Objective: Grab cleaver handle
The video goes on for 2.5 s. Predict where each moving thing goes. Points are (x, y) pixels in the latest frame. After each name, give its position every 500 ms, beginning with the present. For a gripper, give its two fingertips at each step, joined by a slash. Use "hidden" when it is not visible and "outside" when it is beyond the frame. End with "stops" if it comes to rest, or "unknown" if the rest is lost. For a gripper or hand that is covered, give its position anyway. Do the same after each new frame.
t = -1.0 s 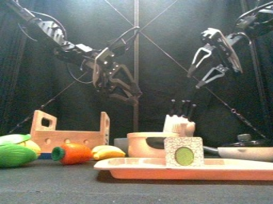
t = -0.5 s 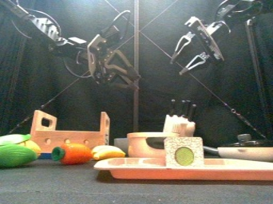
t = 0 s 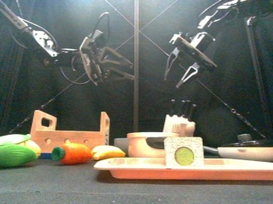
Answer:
robot's left gripper: (131, 77)/(129, 63) (113, 75)/(108, 59) (107, 70)/(102, 54) (107, 75)/(103, 61) stops
robot's right gripper: (165, 75)/(179, 85) (158, 83)/(174, 90) (159, 90)/(177, 93) (160, 97)/(178, 99) (162, 101)/(179, 103) (166, 103)/(176, 103)

